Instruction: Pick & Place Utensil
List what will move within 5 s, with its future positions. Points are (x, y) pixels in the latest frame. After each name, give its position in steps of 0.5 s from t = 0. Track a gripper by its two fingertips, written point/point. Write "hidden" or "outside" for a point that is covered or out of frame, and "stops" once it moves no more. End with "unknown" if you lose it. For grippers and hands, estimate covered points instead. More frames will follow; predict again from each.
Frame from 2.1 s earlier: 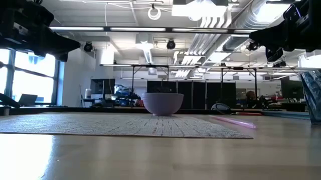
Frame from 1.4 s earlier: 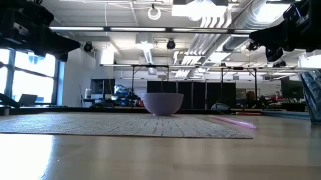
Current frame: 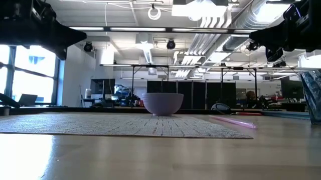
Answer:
lavender bowl: (162, 103) (162, 103) (162, 103) (162, 103) (162, 103) (162, 103) (162, 103) (162, 103) (165, 103) (160, 98) (137, 87)
robot's left gripper: (86, 37)/(86, 37) (103, 37)/(103, 37) (135, 46)/(135, 46) (155, 59)/(156, 58) (167, 74)/(168, 71) (167, 92)/(169, 90) (166, 96)/(170, 95) (167, 97)/(168, 97) (168, 98)/(169, 98) (166, 88)/(166, 88) (140, 80)/(140, 80)

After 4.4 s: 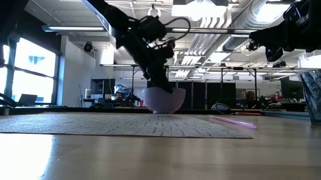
lavender bowl: (164, 100) (144, 87) (107, 84) (101, 89) (96, 95) (92, 98) stops
robot's left gripper: (168, 92)/(168, 92) (149, 79)/(149, 79) (112, 72)/(112, 72) (96, 75)/(96, 75) (92, 81)/(92, 81) (92, 85)/(90, 85) (95, 62)/(90, 59) outside outside outside (114, 7)/(114, 2)
robot's right gripper: (250, 35)/(249, 36) (249, 38)/(249, 38) (248, 42)/(248, 42) (248, 44)/(248, 44) (248, 45)/(248, 45) (248, 45)/(248, 46) (248, 45)/(248, 46) (248, 45)/(248, 46) (248, 45)/(248, 46) (248, 46)/(248, 46) (247, 29)/(247, 30)

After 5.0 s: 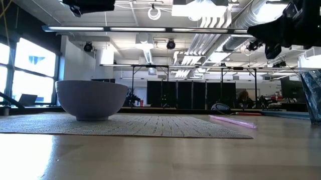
blue textured glass: (320, 97) (320, 97) (320, 97) (320, 97) (320, 97) (302, 97) (278, 96) (277, 96) (277, 96) (277, 96) (259, 93)
robot's left gripper: (114, 7)/(114, 2) (117, 13)/(118, 9) stops
robot's right gripper: (247, 29)/(247, 30) (245, 19)/(245, 20) (238, 41)/(238, 41) (306, 49)/(306, 50) outside (289, 77)/(289, 77) (271, 57)/(271, 57) outside outside (290, 97)/(298, 99) (256, 92)/(263, 96)

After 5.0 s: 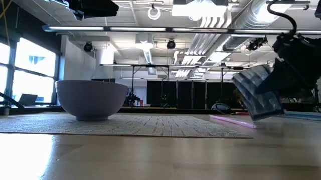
blue textured glass: (259, 93) (237, 105) (231, 105) (226, 105) (222, 105) (218, 103) (195, 65) (177, 78) (176, 89) (176, 96) (177, 98)
pink straw: (233, 122) (161, 120) (157, 120) stops
robot's right gripper: (256, 92)/(263, 96) (252, 101)/(258, 106) (248, 88)/(257, 94) (217, 90)/(227, 93) (220, 108)/(230, 106) (212, 106)/(223, 102) (188, 68)/(201, 65) (168, 78)/(182, 79) (166, 93)/(181, 94) (164, 97)/(180, 98) (171, 100)/(185, 100)

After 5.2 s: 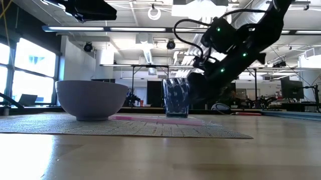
pink straw: (156, 120) (156, 120) (156, 120) (156, 120) (156, 120) (173, 95) (194, 64) (210, 46) (218, 44) (212, 51) (203, 55)
robot's right gripper: (183, 105)/(196, 104) (206, 76)/(216, 80) (155, 94)/(167, 95) (155, 120)/(161, 118) (159, 123)/(161, 122) (160, 122)/(161, 122) (193, 88)/(193, 88) (210, 31)/(210, 31) (225, 44)/(225, 44) (220, 47)/(219, 46) (220, 48)/(218, 46)

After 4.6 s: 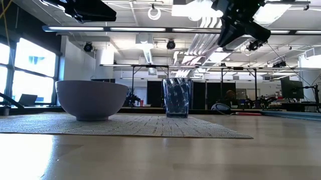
pink straw: (209, 51) (202, 55) (198, 65) (195, 73) stops
robot's right gripper: (220, 47)/(219, 46) (215, 45)/(213, 44) (207, 39)/(206, 38) (202, 12)/(202, 12) (228, 12)/(228, 12) outside outside outside outside outside outside

